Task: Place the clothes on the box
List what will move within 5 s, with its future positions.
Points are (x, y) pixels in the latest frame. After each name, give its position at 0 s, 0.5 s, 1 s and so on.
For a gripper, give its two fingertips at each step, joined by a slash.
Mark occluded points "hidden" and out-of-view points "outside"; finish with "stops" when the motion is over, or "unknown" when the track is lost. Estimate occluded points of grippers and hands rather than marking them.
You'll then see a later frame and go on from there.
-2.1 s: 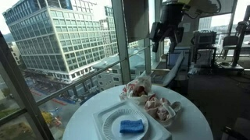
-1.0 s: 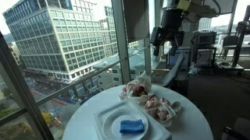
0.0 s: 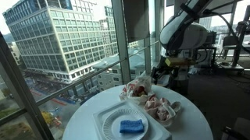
pink garment: (159, 108) (159, 108) (159, 108) (159, 109) (159, 109) (160, 110) (160, 106) (153, 95) (130, 83) (111, 89) (118, 108)
gripper: (169, 83)/(156, 84) (166, 94)/(154, 96) (162, 103)/(150, 105) (159, 102)/(149, 105) (161, 105)/(151, 107) (160, 108)/(155, 109) (160, 102)/(158, 102) (150, 78)/(148, 79) (127, 62)/(126, 63) (107, 72)/(105, 73) (116, 93)/(114, 96)

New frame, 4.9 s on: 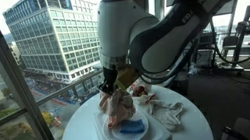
pink garment: (117, 106) (121, 113) stops
white cloth: (166, 113) (166, 113) (166, 113) (166, 113) (166, 113) (166, 113) (166, 113) (166, 113) (166, 113) (166, 111) (168, 106)
gripper: (114, 92)/(112, 94) (126, 80)/(119, 86) (151, 76)/(139, 83) (168, 93)/(155, 97) (171, 98)/(159, 101) (183, 106)/(170, 111) (181, 116)/(170, 124) (176, 117)/(167, 125) (174, 121)/(167, 127) (175, 119)/(172, 121) (178, 102)/(177, 102)

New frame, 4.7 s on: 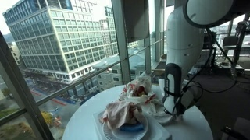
white cloth: (166, 110) (169, 104) (172, 97) (170, 95) (168, 94) (165, 94) stops
gripper: (176, 115)/(175, 116) (178, 95)/(177, 96) (174, 84)/(173, 84) (170, 82)/(170, 82) (167, 81)/(166, 82) (162, 82)/(161, 83) (164, 84)/(160, 85) (165, 78)/(156, 81) (158, 78)/(148, 80) (150, 78)/(140, 82) (140, 86)/(128, 94)

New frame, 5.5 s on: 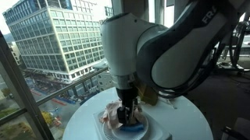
pink garment: (121, 114) (121, 114) (121, 115) (121, 115) (123, 111) (140, 108) (168, 106) (191, 109) (203, 114) (199, 117) (186, 119)
gripper: (135, 104)/(128, 122) (131, 104)/(130, 122) (125, 106)/(125, 121) (125, 112)/(125, 118) (123, 107)/(123, 108) (137, 86)/(136, 87) (166, 75)/(165, 76) (192, 82)/(192, 83) (214, 85)/(213, 86) (188, 93)/(188, 94) (167, 94)/(166, 95)

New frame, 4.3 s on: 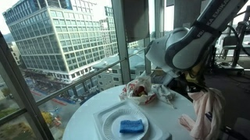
pink garment: (205, 116) (192, 118) (179, 120) (174, 121) (174, 121) (174, 121) (174, 121) (174, 121) (174, 121) (174, 121) (176, 119)
gripper: (206, 89)/(205, 90) (175, 94)/(174, 95) (161, 91)/(160, 93) (169, 90)/(162, 96) (182, 100)/(171, 108) (186, 105)/(175, 113) (192, 109)/(181, 116) (196, 113)/(186, 120) (194, 117)/(187, 122) (191, 119)/(189, 120) (188, 114)/(188, 114)

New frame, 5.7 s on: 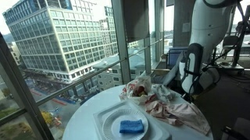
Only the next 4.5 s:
pink garment: (179, 115) (179, 115) (179, 115) (179, 115) (179, 115) (179, 115) (179, 115) (179, 115) (178, 116) (175, 119)
gripper: (192, 101)/(190, 103) (193, 102)/(185, 107) (188, 106)/(179, 114) (178, 108)/(171, 117) (173, 114)/(168, 124) (174, 117)/(170, 128) (172, 119)/(169, 125) (170, 122)/(170, 122) (164, 123)/(163, 124) (152, 119)/(152, 119)

